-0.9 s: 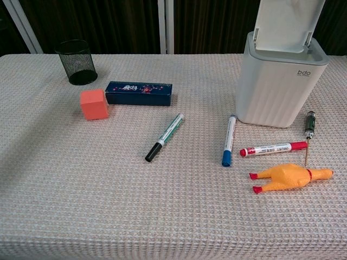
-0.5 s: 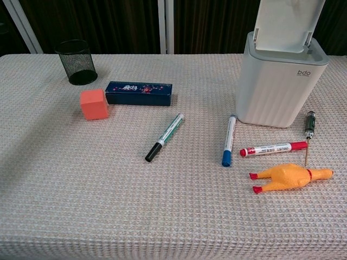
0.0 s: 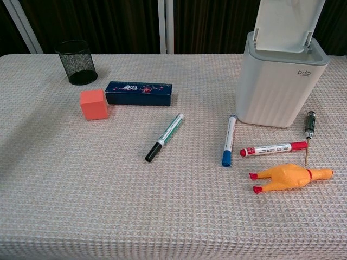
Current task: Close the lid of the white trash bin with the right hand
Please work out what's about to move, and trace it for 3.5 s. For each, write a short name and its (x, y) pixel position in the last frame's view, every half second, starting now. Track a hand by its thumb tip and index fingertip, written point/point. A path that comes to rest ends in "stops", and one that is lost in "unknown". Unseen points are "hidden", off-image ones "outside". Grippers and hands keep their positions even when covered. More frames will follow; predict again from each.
white trash bin lid: (287, 23) (287, 23) (288, 23) (296, 30) (285, 47) stops
right robot hand: outside outside (312, 12)/(317, 0) (333, 43)/(311, 25) (333, 75)/(312, 52) (330, 77)/(310, 53) (330, 77)/(308, 51) outside

